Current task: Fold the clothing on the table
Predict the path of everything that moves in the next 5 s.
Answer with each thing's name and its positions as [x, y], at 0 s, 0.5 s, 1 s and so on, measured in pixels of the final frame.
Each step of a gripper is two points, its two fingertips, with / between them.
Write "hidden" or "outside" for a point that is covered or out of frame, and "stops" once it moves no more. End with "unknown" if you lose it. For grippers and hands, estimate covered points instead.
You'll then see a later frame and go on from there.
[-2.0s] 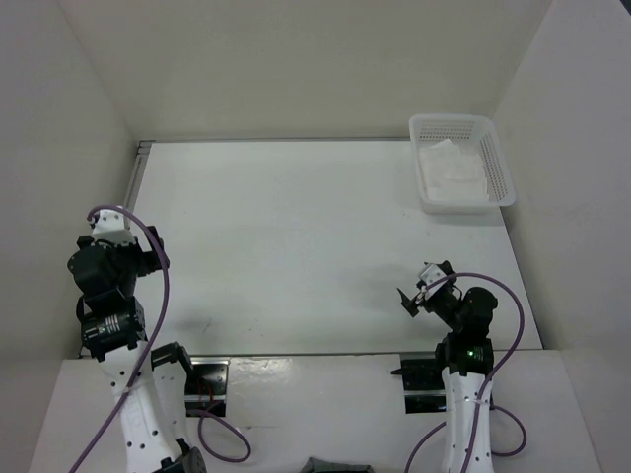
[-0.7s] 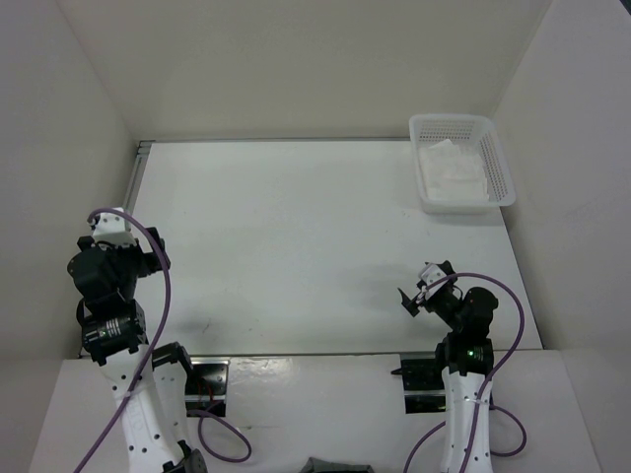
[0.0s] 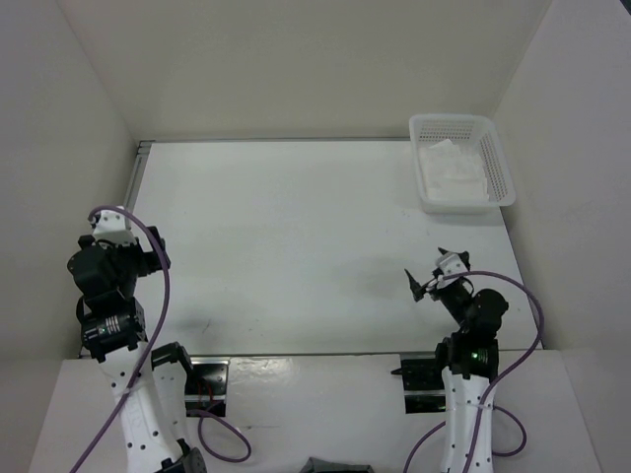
white pleated skirt: [454, 171] [454, 171] [454, 171] [454, 171] [454, 171] [454, 166] [455, 152] [364, 138] [280, 271] [258, 296] [256, 296]
robot's left gripper: [123, 244]/[161, 238] [126, 242]/[164, 239] [127, 243]/[165, 239] [127, 243]/[165, 239] [127, 243]/[165, 239] [127, 244]/[165, 239] [126, 244]/[164, 239] [126, 243]/[164, 239] [125, 243]/[164, 239] [157, 227]/[190, 229] [257, 236]/[276, 260]
robot's right gripper: [406, 267]/[436, 248] [442, 193]/[485, 179] [456, 158]/[491, 151] [419, 158]/[448, 158] [438, 167]/[466, 171] [449, 182]/[449, 182] [456, 101]/[456, 101] [348, 112]/[348, 112] [381, 139]/[418, 122] [379, 180]/[412, 166] [388, 191]/[422, 177]

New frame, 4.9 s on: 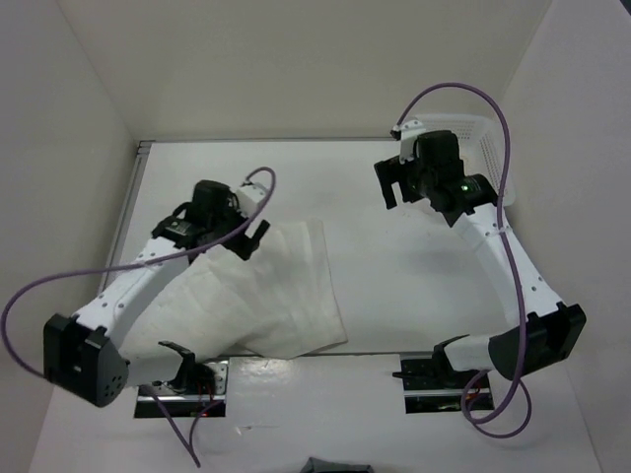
white pleated skirt: [256, 296] [256, 296] [266, 293] [228, 270] [208, 256] [208, 256] [208, 256] [207, 256] [204, 255] [200, 252] [147, 162]
robot's left gripper: [234, 225]/[258, 246] [271, 241]/[282, 267] [294, 252]/[294, 252] [209, 212]/[209, 212] [185, 194]/[201, 200] [210, 198]/[223, 202] [198, 179]/[211, 186] [198, 182]/[209, 189] [212, 193]/[214, 194] [196, 179]/[196, 179] [151, 117]/[151, 117]
robot's right gripper: [384, 192]/[417, 178] [408, 187]/[444, 176] [412, 186]/[448, 176] [409, 187]/[444, 176] [402, 190]/[435, 179] [403, 198]/[436, 186] [402, 200]/[435, 187] [402, 200]/[434, 187] [403, 200]/[435, 186] [405, 201]/[438, 186] [408, 211]/[441, 194]

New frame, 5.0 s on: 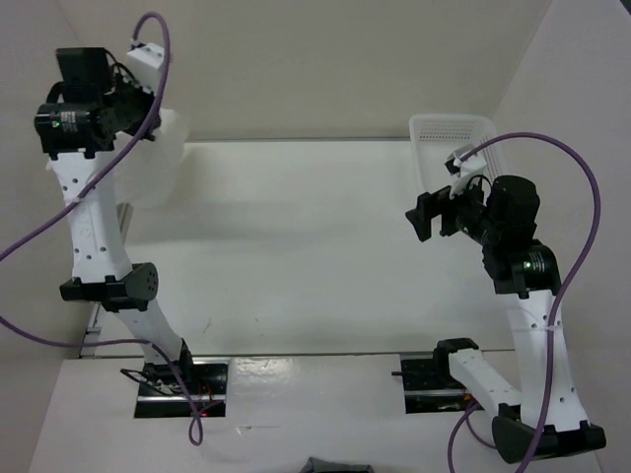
white pleated skirt: [147, 162] [308, 257] [293, 259] [284, 256] [295, 245] [280, 269] [260, 292] [256, 283] stops
robot's left gripper: [160, 120]/[160, 120] [287, 189]/[287, 189] [280, 215]/[280, 215] [235, 243]/[235, 243] [287, 188]/[287, 188] [274, 219]/[274, 219] [241, 222]/[241, 222] [217, 223]/[217, 223] [200, 226]/[200, 226] [202, 233]/[202, 233] [203, 235]/[203, 235]
robot's right gripper: [408, 211]/[442, 194] [412, 220]/[446, 202] [412, 219]/[447, 203] [382, 222]/[410, 210] [386, 228]/[416, 215] [390, 227]/[421, 215] [374, 230]/[402, 218] [333, 245]/[356, 229] [314, 240]/[336, 226] [294, 252]/[315, 241] [290, 255]/[307, 245]

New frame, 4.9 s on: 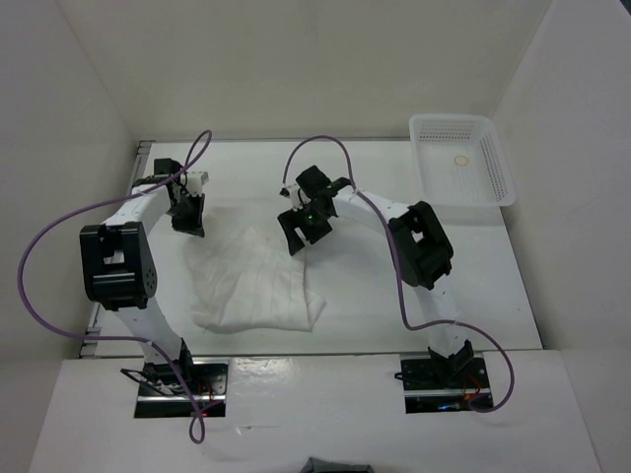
white pleated skirt: [254, 282] [254, 283] [254, 284] [256, 283] [256, 282] [258, 283] [264, 264] [274, 227] [278, 244] [284, 271] [276, 265]
robot's left gripper: [203, 235]/[203, 235] [204, 239]/[204, 239] [195, 238]/[214, 239] [200, 215]/[221, 217] [207, 222]/[219, 223] [209, 233]/[217, 234] [214, 234]/[214, 234] [200, 180]/[200, 180] [198, 199]/[198, 199] [201, 210]/[201, 210] [217, 206]/[217, 206]
robot's right gripper: [291, 254]/[309, 244] [293, 254]/[302, 249] [299, 250]/[299, 250] [301, 248]/[301, 248] [302, 245]/[302, 245] [302, 245]/[302, 245] [304, 239]/[304, 239] [322, 181]/[322, 181] [348, 179]/[348, 179] [373, 194]/[373, 194] [342, 205]/[342, 205]

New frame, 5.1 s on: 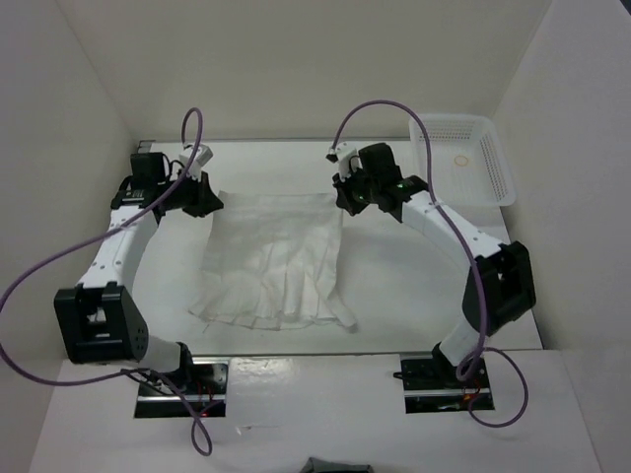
white pleated skirt: [274, 262] [282, 255] [289, 247] [296, 240] [297, 239] [296, 239] [294, 239] [293, 239] [289, 239] [284, 240] [283, 240]
robot's left gripper: [221, 204]/[221, 204] [221, 173]/[227, 176] [193, 166]/[218, 175] [240, 242]/[258, 256] [217, 229]/[240, 244] [218, 242]/[224, 246] [217, 252]/[220, 254] [208, 244]/[208, 244] [171, 233]/[178, 236] [188, 231]/[209, 241] [201, 245]/[221, 254]
robot's right gripper: [340, 202]/[340, 202] [344, 173]/[346, 171] [362, 175]/[387, 162] [361, 201]/[388, 183] [366, 210]/[393, 192] [367, 214]/[395, 196] [367, 213]/[395, 195] [368, 213]/[396, 194] [369, 214]/[397, 196] [344, 239]/[368, 219] [326, 263]/[347, 243]

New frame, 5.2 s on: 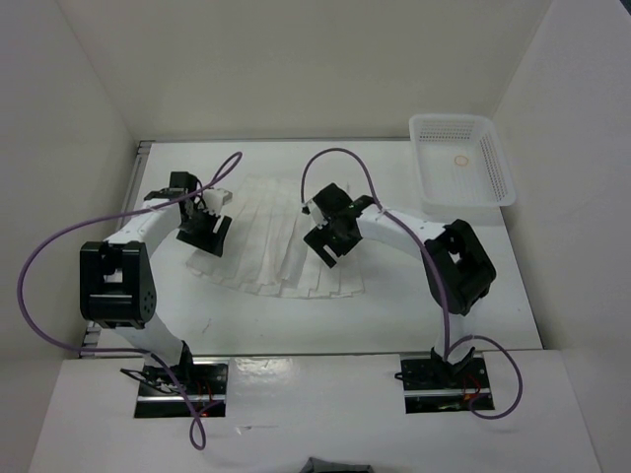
white pleated skirt: [283, 240] [283, 240] [284, 240] [286, 242] [287, 242] [288, 242] [292, 239] [297, 240] stops
robot's left gripper: [201, 246]/[221, 254] [200, 248]/[220, 256] [200, 250]/[220, 258] [204, 257]/[224, 265] [204, 259]/[224, 268] [204, 259]/[224, 268] [203, 260]/[223, 269] [201, 260]/[222, 269] [199, 185]/[225, 196] [227, 193]/[248, 197] [234, 188]/[253, 190]
robot's right gripper: [329, 264]/[349, 245] [334, 267]/[344, 257] [339, 266]/[339, 266] [352, 262]/[352, 262] [338, 265]/[350, 252] [331, 274]/[347, 256] [348, 264]/[367, 246] [363, 262]/[382, 243] [343, 206]/[368, 184] [354, 195]/[379, 186] [346, 193]/[369, 187]

